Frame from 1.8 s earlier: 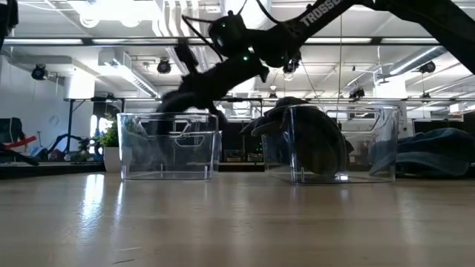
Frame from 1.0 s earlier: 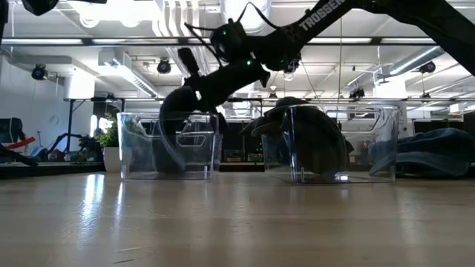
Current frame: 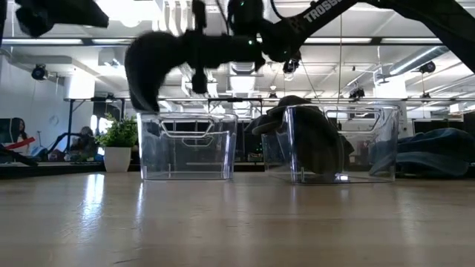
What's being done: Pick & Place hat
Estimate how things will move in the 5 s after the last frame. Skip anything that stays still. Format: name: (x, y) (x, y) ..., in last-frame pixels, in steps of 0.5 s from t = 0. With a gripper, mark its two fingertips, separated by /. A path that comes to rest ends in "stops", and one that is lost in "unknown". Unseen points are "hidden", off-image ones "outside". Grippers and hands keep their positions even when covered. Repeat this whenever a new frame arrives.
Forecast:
dark gray cap: (151, 67) (150, 6) hidden hidden hidden hidden hidden hidden hidden hidden hidden
robot's left gripper: (108, 19)/(109, 14) (102, 56)/(104, 50) (108, 12)/(108, 7) outside outside outside outside outside outside outside outside
robot's right gripper: (160, 51)/(160, 51) outside outside outside outside outside outside outside outside outside outside

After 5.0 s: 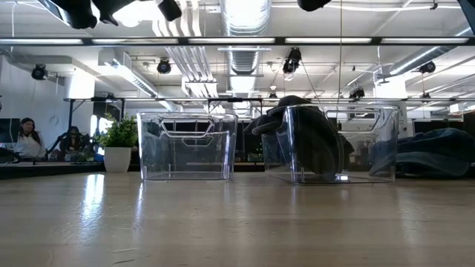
dark gray cap: hidden hidden hidden hidden hidden hidden hidden hidden (235, 2) (200, 19) (194, 81)
robot's left gripper: outside outside outside outside outside outside outside outside outside outside (181, 61)/(181, 61)
robot's right gripper: outside outside outside outside outside outside outside outside outside outside/(251, 19) (283, 13)/(286, 39)

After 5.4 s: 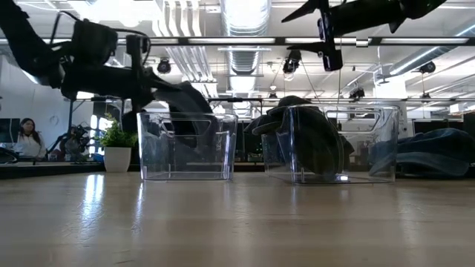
dark gray cap: (190, 113) (197, 136) (197, 142) (181, 141) (165, 140) (152, 140) (154, 142) (157, 145) (159, 145) (175, 143) (176, 143)
clear plastic bin: (187, 146) (192, 146) (192, 146) (176, 145) (159, 145) (145, 144) (145, 146) (144, 147) (146, 147) (175, 147) (176, 147)
robot's left gripper: (180, 89)/(180, 89) (195, 121)/(196, 120) (187, 132)/(189, 128) (161, 135)/(168, 124) (136, 121)/(144, 116) (128, 154)/(137, 148) (138, 131)/(146, 127) (111, 121)/(121, 120) (93, 133)/(103, 133) (125, 122)/(135, 117) (150, 95)/(159, 88)
robot's right gripper: (281, 23)/(285, 47) (280, 24)/(285, 48) (280, 23)/(285, 48) (280, 23)/(285, 48) (297, 53)/(309, 76) (311, 54)/(323, 76) (311, 55)/(324, 76) (312, 55)/(324, 77) (356, 79)/(375, 93) (425, 94)/(431, 99) (414, 108)/(432, 108)

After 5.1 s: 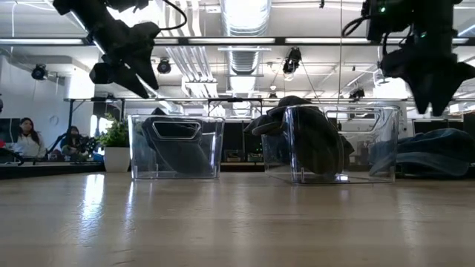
blue denim cap: (429, 153) (429, 153) (429, 153) (429, 153) (429, 153) (429, 153) (429, 153) (425, 153) (417, 154) (386, 125) (377, 53)
clear plastic bin: (332, 144) (332, 144) (330, 144) (318, 144) (302, 145) (300, 145) stops
black cap: (306, 138) (306, 138) (305, 138) (301, 139) (297, 141) stops
robot's left gripper: (149, 96)/(158, 88) (145, 97)/(154, 89) (144, 99)/(152, 93) (134, 112)/(142, 110) (139, 105)/(147, 102) (136, 110)/(144, 108) (134, 113)/(142, 112) (130, 115)/(138, 115) (130, 115)/(138, 115) (151, 76)/(159, 73) (146, 58)/(151, 49)
robot's right gripper: (420, 113)/(435, 115) (447, 135)/(441, 132) (417, 159)/(415, 142) (405, 169)/(409, 152) (379, 133)/(382, 117) (394, 154)/(394, 138) (404, 166)/(401, 147) (412, 171)/(411, 153) (405, 160)/(407, 155) (397, 99)/(397, 99) outside

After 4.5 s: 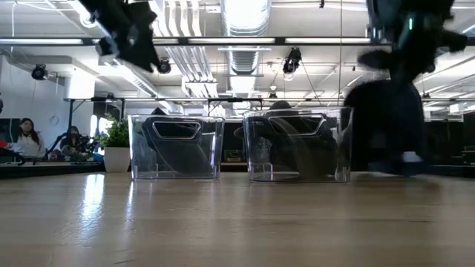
blue denim cap: (386, 125) (377, 53) hidden (111, 52) (112, 104) (111, 162) (95, 161) (88, 148) (84, 123) (80, 91) (131, 51)
robot's left gripper: (151, 76)/(159, 73) (146, 58)/(151, 49) (80, 33)/(60, 10) outside outside (81, 156)/(72, 148) (106, 145)/(96, 134) (67, 247)/(50, 255) (102, 181)/(90, 184) (101, 119)/(94, 113) (111, 30)/(108, 14)
robot's right gripper: (397, 99)/(397, 99) outside outside (264, 11)/(265, 12) (263, 71)/(264, 72) (242, 140)/(243, 141) (227, 140)/(228, 141) (219, 101)/(220, 102) (198, 49)/(206, 60) (205, 54)/(205, 55) outside

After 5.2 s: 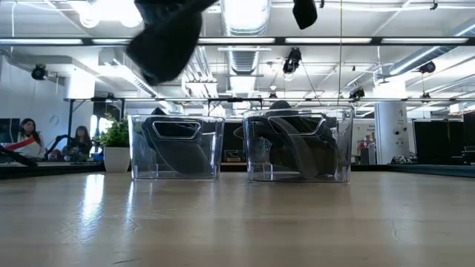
dark gray cap: (176, 143) (176, 143) (176, 143) (177, 144) (178, 144) (180, 144) (184, 143) (186, 144) (188, 146) (197, 147) (203, 147)
blue denim cap: (166, 33) (169, 75) (171, 117) (174, 136) (177, 137) (180, 137) (186, 139) (188, 139) (191, 142) (199, 142) (205, 142)
clear plastic bin: (176, 147) (176, 147) (176, 147) (177, 147) (179, 147) (182, 147) (189, 147) (191, 147) (191, 147) (199, 147) (205, 147)
clear plastic bin: (298, 145) (298, 145) (298, 145) (298, 145) (298, 145) (298, 145) (299, 145) (300, 145) (300, 145) (311, 145) (320, 145)
black cap: (295, 142) (295, 142) (295, 142) (295, 142) (295, 142) (295, 142) (295, 142) (296, 142) (296, 142) (302, 141) (307, 141)
robot's left gripper: outside outside (121, 20)/(124, 11) (114, 36)/(118, 30) (102, 64)/(108, 59) (93, 101)/(101, 98) (108, 108)/(115, 103) (121, 84)/(129, 79) (154, 113)/(159, 109) (177, 138)/(181, 135) (160, 116)/(163, 114)
robot's right gripper: outside (223, 32)/(223, 32) (183, 97)/(184, 97) (182, 124)/(187, 123) (193, 95)/(199, 99) (165, 82)/(176, 88) (190, 128)/(200, 130) (197, 121)/(207, 122) (191, 93)/(202, 96) (191, 96)/(203, 99) (232, 89)/(242, 90)

